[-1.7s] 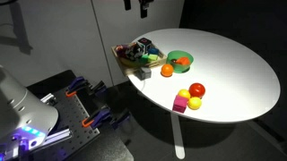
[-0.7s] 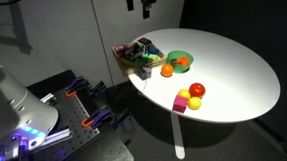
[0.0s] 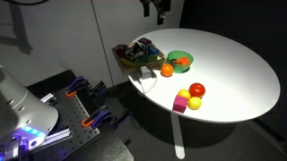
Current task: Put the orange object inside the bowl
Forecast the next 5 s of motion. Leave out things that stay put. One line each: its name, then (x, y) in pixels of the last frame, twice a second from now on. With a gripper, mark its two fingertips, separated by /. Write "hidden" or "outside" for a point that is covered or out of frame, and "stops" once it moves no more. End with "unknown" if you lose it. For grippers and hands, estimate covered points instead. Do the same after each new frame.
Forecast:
gripper: (159, 25)/(147, 18) (164, 39)/(152, 31) (167, 50)/(157, 42) (167, 52)/(157, 44) (167, 54)/(156, 45) (167, 59)/(157, 51) (168, 66)/(159, 58) (172, 68)/(163, 59) (174, 68)/(165, 60) (172, 69)/(164, 61) (172, 72)/(164, 64)

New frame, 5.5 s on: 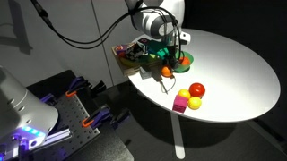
orange ball: (167, 71) (168, 70) (172, 63) (177, 56) (178, 54) (178, 56) (178, 57) (176, 59) (172, 59) (170, 58) (170, 57)
gripper: (171, 72)/(165, 66) (172, 72)/(165, 66) (176, 65)/(169, 58) (181, 57)/(174, 51) (182, 55)/(175, 49) (182, 57)/(175, 51) (182, 58)/(175, 52) (180, 61)/(173, 55) (176, 61)/(169, 54) (172, 60)/(165, 54) (174, 59)/(167, 53)

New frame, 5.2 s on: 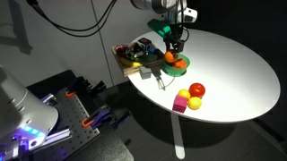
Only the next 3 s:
gripper: (175, 58)/(168, 51) (176, 60)/(169, 54) (178, 62)/(169, 54) (180, 58)/(171, 50) (177, 52)/(167, 45) (174, 45)/(163, 38) (174, 42)/(162, 34)

